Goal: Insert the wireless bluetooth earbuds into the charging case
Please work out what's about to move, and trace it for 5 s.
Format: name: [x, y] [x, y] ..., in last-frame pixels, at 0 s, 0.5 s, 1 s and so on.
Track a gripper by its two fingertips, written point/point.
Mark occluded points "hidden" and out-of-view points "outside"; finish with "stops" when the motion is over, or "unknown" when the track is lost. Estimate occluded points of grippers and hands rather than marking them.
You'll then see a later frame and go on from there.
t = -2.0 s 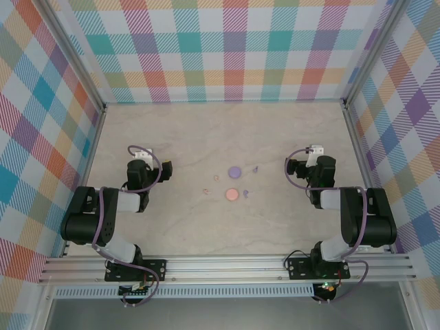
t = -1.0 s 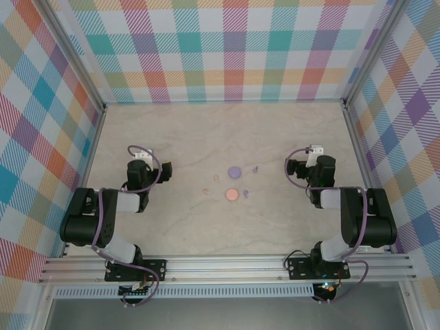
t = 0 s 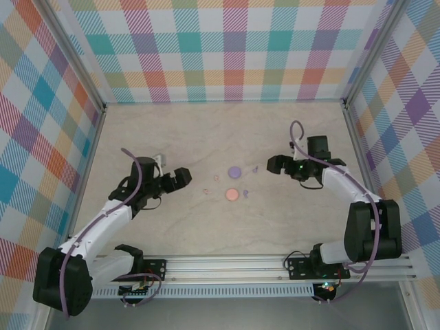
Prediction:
pink charging case: [232, 195] [232, 195] [232, 195] [232, 195] [231, 195] [230, 194] [229, 189] [226, 167] [232, 149] stops
robot's left gripper: [170, 183]/[189, 175] [200, 193]/[212, 188] [214, 191]/[222, 188] [220, 192]/[227, 190] [222, 196]/[230, 193] [225, 194]/[232, 192] [227, 192]/[230, 191] [221, 161]/[224, 161] [228, 147]/[230, 148] stops
robot's right gripper: [267, 167]/[284, 172] [244, 188]/[251, 190] [238, 193]/[242, 195] [236, 192]/[239, 194] [235, 193]/[237, 194] [234, 193]/[236, 194] [235, 191]/[239, 192] [245, 163]/[253, 165] [242, 161]/[245, 158] [240, 152]/[242, 149] [237, 153]/[239, 150]

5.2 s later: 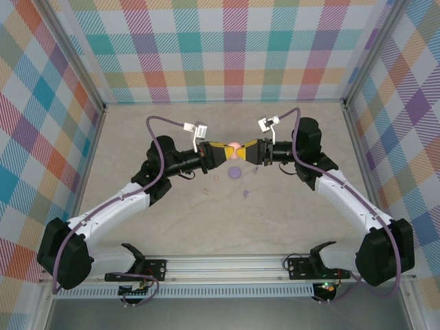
pink charging case: [234, 151] [233, 150] [234, 153] [234, 156] [234, 157] [230, 158] [232, 162] [232, 163] [232, 163] [227, 162] [221, 160]
robot's left gripper: [230, 148]/[232, 149] [229, 147]/[232, 150] [226, 149]/[231, 154] [232, 157]/[235, 160] [234, 159]/[235, 161] [229, 159]/[230, 162] [231, 162]/[232, 166] [232, 164]/[233, 168] [232, 166]/[233, 171] [228, 164]/[229, 169] [220, 162]/[221, 166]
robot's right gripper: [237, 153]/[238, 151] [236, 152]/[237, 150] [239, 155]/[239, 154] [239, 158]/[239, 157] [238, 159]/[239, 157] [240, 159]/[247, 152] [237, 167]/[245, 159] [237, 165]/[246, 156] [239, 156]/[250, 149] [256, 145]/[273, 142] [238, 165]/[250, 166]

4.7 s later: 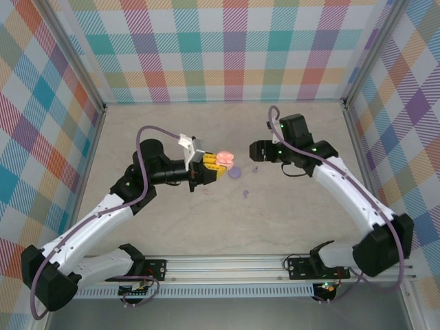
pink charging case: [224, 161] [219, 159] [216, 162] [216, 163] [215, 163] [215, 164] [215, 164] [214, 164] [213, 163] [210, 162] [208, 161]
robot's left gripper: [224, 164]/[225, 168] [218, 163]/[220, 167] [215, 166]/[217, 170] [215, 166]/[217, 170] [215, 167]/[216, 171] [214, 167]/[216, 171] [214, 167]/[216, 171] [214, 168]/[215, 172] [213, 168]/[215, 171] [212, 167]/[214, 171] [208, 164]/[211, 167]
robot's right gripper: [252, 151]/[268, 150] [226, 167]/[236, 166] [213, 171]/[220, 170] [213, 175]/[220, 174] [214, 178]/[222, 176] [218, 176]/[225, 175] [217, 177]/[225, 175] [219, 178]/[224, 177] [220, 179]/[225, 178] [225, 174]/[229, 173] [228, 169]/[232, 169]

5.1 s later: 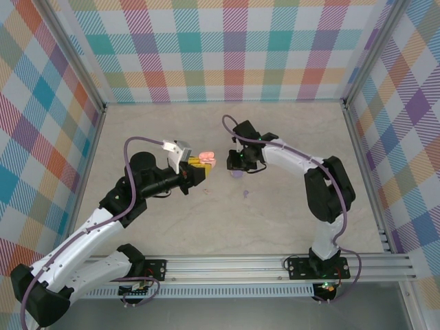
pink charging case: [207, 160] [205, 159] [211, 157] [217, 156] [219, 157] [219, 156] [218, 156] [218, 156] stops
pink earbud: hidden hidden [236, 149] [228, 150] [223, 153] [220, 154] [218, 154] [216, 155] stops
robot's left gripper: [207, 163]/[209, 166] [204, 162]/[208, 164] [211, 161]/[214, 163] [218, 159]/[220, 162] [222, 159]/[224, 162] [222, 159]/[224, 162] [221, 160]/[223, 163] [219, 158]/[222, 161] [219, 159]/[221, 162] [219, 163]/[221, 166] [218, 163]/[220, 167]
robot's right gripper: [230, 167]/[234, 167] [235, 153]/[239, 153] [238, 145]/[241, 145] [228, 143]/[231, 142] [222, 146]/[224, 144] [220, 146]/[223, 144] [218, 149]/[221, 147] [217, 150]/[220, 148] stops

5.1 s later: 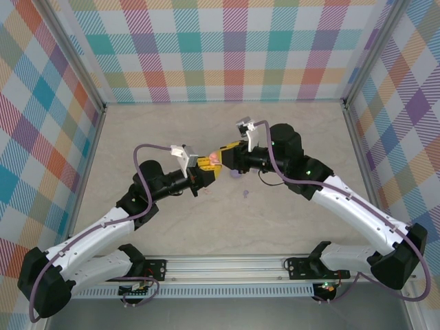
robot's right gripper: [217, 153]/[220, 151] [215, 154]/[218, 152] [215, 156]/[219, 154] [218, 155]/[221, 152] [218, 156]/[221, 154] [217, 157]/[220, 154] [216, 158]/[220, 155] [216, 160]/[220, 158] [213, 163]/[219, 159] [212, 164]/[220, 158] [216, 162]/[226, 154]

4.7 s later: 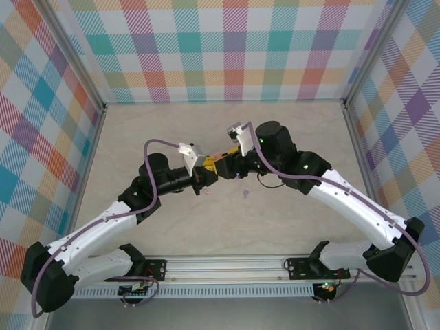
robot's right gripper: [213, 164]/[222, 157] [216, 162]/[226, 153] [235, 151]/[248, 147] [290, 158]/[305, 164] [318, 171]/[330, 180] [328, 177]/[339, 185] [332, 178]/[343, 186] [336, 175]/[345, 182] [335, 176]/[344, 182] [335, 179]/[345, 184] [335, 179]/[341, 183]

